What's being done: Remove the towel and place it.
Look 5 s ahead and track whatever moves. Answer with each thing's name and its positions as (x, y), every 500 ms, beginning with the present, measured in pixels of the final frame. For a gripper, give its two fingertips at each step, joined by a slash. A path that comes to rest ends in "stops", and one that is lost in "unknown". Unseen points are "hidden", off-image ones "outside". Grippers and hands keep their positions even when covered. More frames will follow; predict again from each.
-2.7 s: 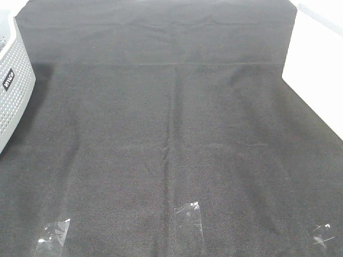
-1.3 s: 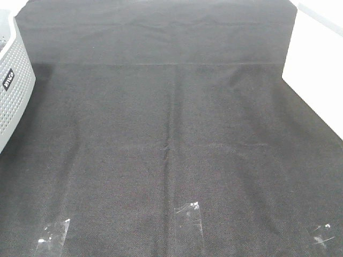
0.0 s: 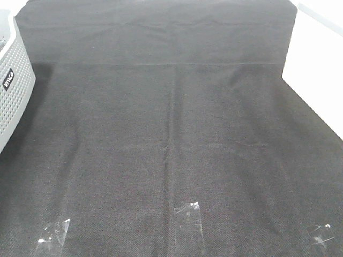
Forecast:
blue towel: hidden hidden hidden hidden hidden hidden hidden (62, 36) (67, 39) (73, 41) (77, 43)
right gripper: outside outside outside outside outside outside outside (286, 115)/(316, 87) (241, 106)/(263, 78) (192, 96)/(206, 69) (150, 89)/(158, 63)

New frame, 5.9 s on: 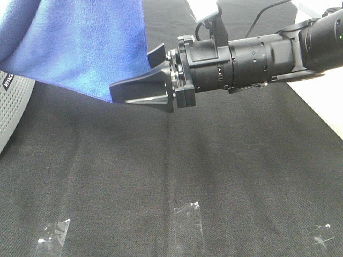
blue towel: (77, 45) (77, 47) (79, 45) (76, 39) (69, 32) (133, 44) (159, 53) (142, 54) (144, 50) (149, 44) (157, 41)
right gripper: (110, 93)/(122, 70) (114, 86)/(119, 77) (125, 75)/(126, 71) outside outside outside outside outside outside outside outside

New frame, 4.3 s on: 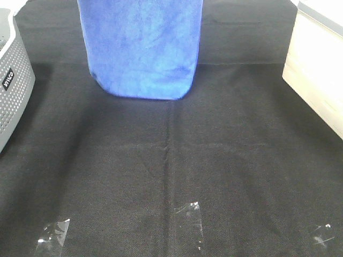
blue towel: (141, 46) (158, 41) (153, 41) (156, 42) (159, 44) (163, 46) (158, 50) (151, 55) (145, 60) (162, 83) (172, 141)
right gripper: outside outside outside outside outside outside outside outside outside (271, 48)/(276, 52) (297, 129)/(301, 133)

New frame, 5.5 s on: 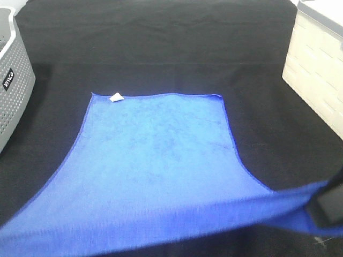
blue towel: (153, 183) (158, 188) (155, 186) (154, 185) stops

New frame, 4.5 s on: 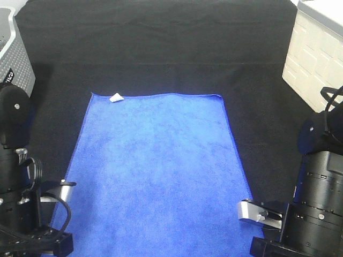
left gripper: outside outside outside outside (35, 172)/(0, 162) (36, 145)/(1, 135) (45, 112)/(10, 103) (72, 91)/(32, 83) (99, 89)/(56, 84) (107, 98)/(67, 96) (110, 106)/(71, 103)
right gripper: outside outside outside (271, 235)/(301, 226) (271, 183)/(301, 177) (279, 116)/(309, 112) (285, 86)/(317, 86) (277, 77)/(311, 79) (257, 76)/(288, 77) (238, 80)/(266, 82) (221, 91)/(245, 93)

